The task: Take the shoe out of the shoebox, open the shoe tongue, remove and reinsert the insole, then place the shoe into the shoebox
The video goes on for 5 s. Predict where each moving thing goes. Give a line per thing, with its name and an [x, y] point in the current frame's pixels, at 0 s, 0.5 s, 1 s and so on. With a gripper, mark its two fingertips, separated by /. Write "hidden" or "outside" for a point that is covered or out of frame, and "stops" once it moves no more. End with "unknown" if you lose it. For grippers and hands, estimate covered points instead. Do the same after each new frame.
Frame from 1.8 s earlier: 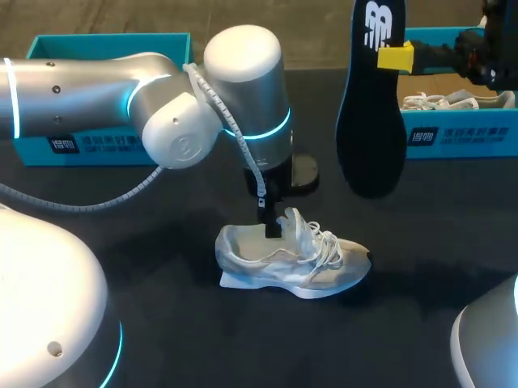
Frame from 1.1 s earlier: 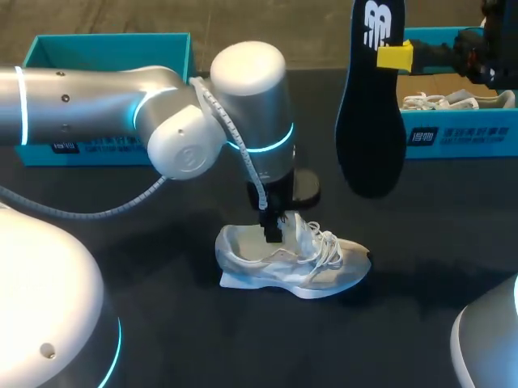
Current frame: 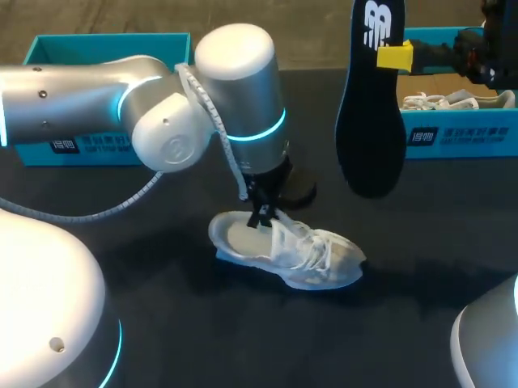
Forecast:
white sneaker: [287, 251] [265, 251] [249, 255] [253, 259] [264, 267] [266, 271] [264, 273] [261, 275] [258, 277] [256, 293] [254, 300]
robot's left gripper: [276, 226]/[275, 228] [263, 221]/[261, 223] [257, 226]/[255, 226] [266, 231]/[263, 231] [278, 242]/[275, 242] [282, 248]/[280, 248] [285, 248]/[283, 247] [274, 243]/[272, 243] [271, 253]/[269, 252] [268, 268]/[266, 268] [267, 277]/[265, 276]

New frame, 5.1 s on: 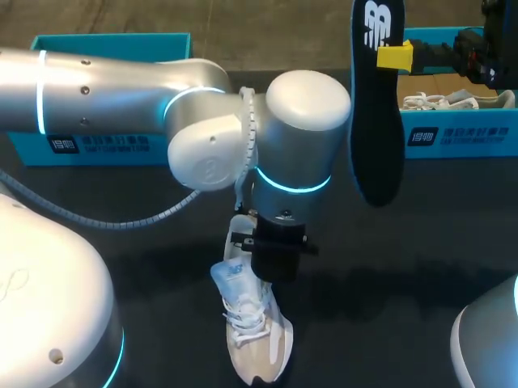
robot's left gripper: [267, 277]/[265, 277] [269, 280]/[267, 279] [277, 277]/[274, 277] [281, 280]/[279, 280] [306, 262]/[274, 262] [305, 229]/[260, 238] [282, 199]/[243, 218] [262, 193]/[229, 214] [257, 183]/[233, 205] [247, 173]/[233, 196] [238, 158]/[229, 183]

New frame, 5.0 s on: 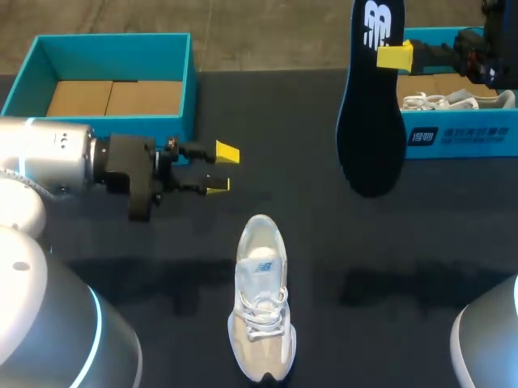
black and blue insole: [373, 97] [373, 97] [373, 97] [372, 99] [360, 102] [357, 95] [357, 96] [349, 102] [332, 108] [322, 110] [313, 119]
robot's left gripper: [238, 158]/[229, 183] [241, 145]/[237, 171] [244, 137]/[242, 165] [239, 133]/[241, 161] [234, 134]/[238, 160] [232, 134]/[236, 160] [232, 134]/[236, 161] [222, 128]/[228, 155] [221, 124]/[227, 153] [223, 124]/[229, 153] [232, 123]/[237, 153]
robot's right gripper: [377, 57]/[377, 57] [377, 57]/[377, 57] [377, 57]/[377, 57] [376, 59]/[376, 59] [362, 60]/[362, 60] [358, 52]/[358, 52] [357, 51]/[357, 51] [348, 62]/[348, 63] [328, 61]/[328, 62] [317, 66]/[318, 66] [305, 79]/[306, 80]

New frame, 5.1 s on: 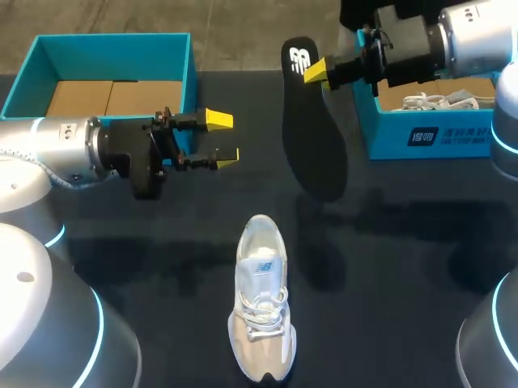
black and blue insole: [311, 121] [305, 127] [293, 133] [282, 138] [279, 138] [276, 138] [277, 139] [267, 138] [257, 137] [247, 137] [238, 136]
robot's left gripper: [232, 123]/[238, 153] [240, 126]/[246, 157] [255, 122]/[259, 152] [265, 123]/[268, 146] [272, 125]/[273, 140] [274, 127]/[275, 137] [274, 130]/[275, 136] [274, 131]/[274, 133] [261, 128]/[261, 130] [242, 129]/[242, 131] [238, 131]/[238, 133]
robot's right gripper: [305, 79]/[305, 80] [299, 85]/[299, 86] [284, 93]/[284, 94] [278, 96]/[279, 97] [273, 96]/[274, 97] [273, 97]/[274, 97] [274, 98]/[274, 98] [272, 91]/[275, 104] [286, 87]/[291, 125] [302, 92]/[307, 130] [303, 92]/[309, 131]

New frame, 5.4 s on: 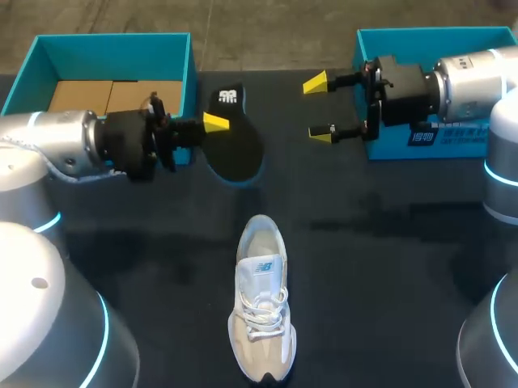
black and blue insole: [231, 136] [215, 118] [215, 104] [215, 97] [216, 105] [222, 114] [231, 130] [242, 140] [247, 141] stops
robot's left gripper: [227, 125]/[228, 128] [215, 112]/[215, 115] [214, 103]/[214, 106] [216, 101]/[216, 104] [216, 107]/[215, 108] [221, 111]/[221, 111] [229, 120]/[228, 118] [239, 126]/[239, 124] [244, 125]/[243, 123] stops
robot's right gripper: [303, 92]/[309, 130] [303, 92]/[309, 130] [303, 92]/[309, 130] [303, 92]/[309, 130] [303, 92]/[309, 130] [303, 92]/[309, 130] [303, 92]/[309, 130] [303, 92]/[309, 130] [303, 92]/[309, 130] [302, 64]/[320, 104] [264, 38]/[303, 74]

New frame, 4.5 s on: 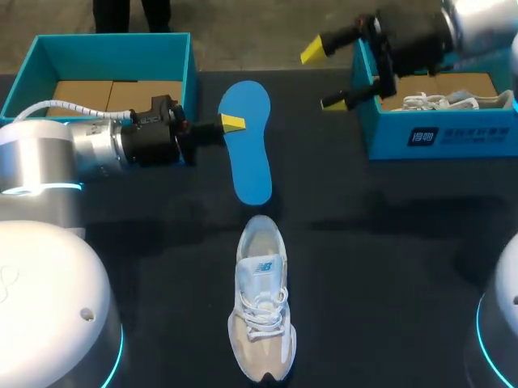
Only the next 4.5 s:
robot's right gripper: [302, 64]/[320, 104] [264, 38]/[303, 74] [229, 41]/[283, 64] [204, 57]/[263, 66] [195, 52]/[255, 59] [229, 56]/[284, 74] [254, 65]/[298, 95] [271, 75]/[300, 111] [283, 85]/[295, 123] [289, 95]/[289, 133]

